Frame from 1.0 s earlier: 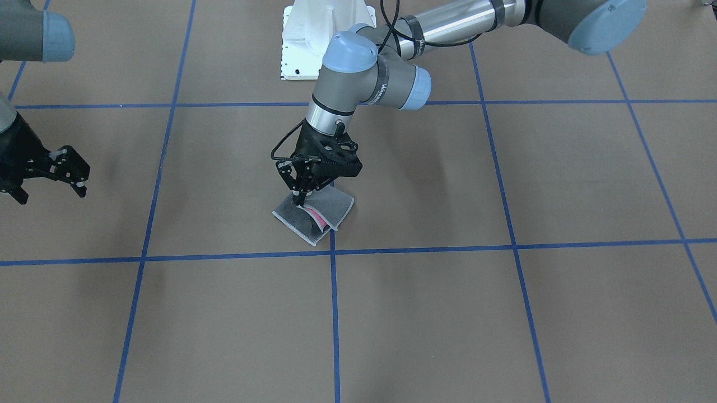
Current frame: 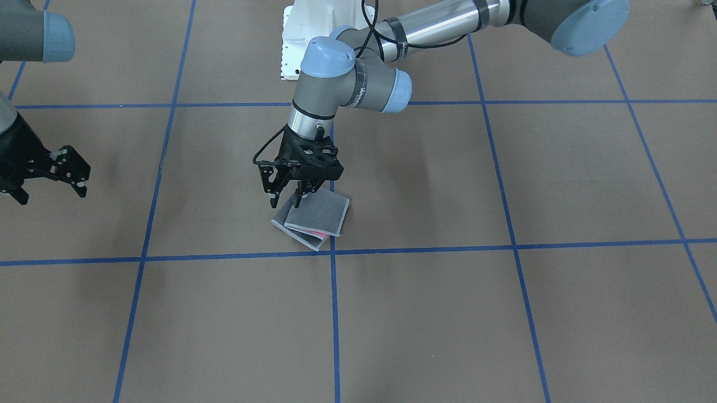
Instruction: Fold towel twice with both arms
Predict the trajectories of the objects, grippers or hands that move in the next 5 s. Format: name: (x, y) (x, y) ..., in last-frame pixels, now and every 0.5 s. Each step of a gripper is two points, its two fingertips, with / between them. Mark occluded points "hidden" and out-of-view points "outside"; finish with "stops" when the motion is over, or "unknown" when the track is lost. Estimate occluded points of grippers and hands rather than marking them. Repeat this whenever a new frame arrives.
robot's left gripper: (290, 209)/(275, 209) (312, 203)/(269, 201) (396, 185)/(351, 179) (536, 175)/(489, 163) (677, 165)/(625, 149) outside/(694, 133) outside outside outside outside outside
robot's right gripper: (83, 194)/(29, 201) (70, 194)/(15, 201) outside outside outside outside outside outside stops

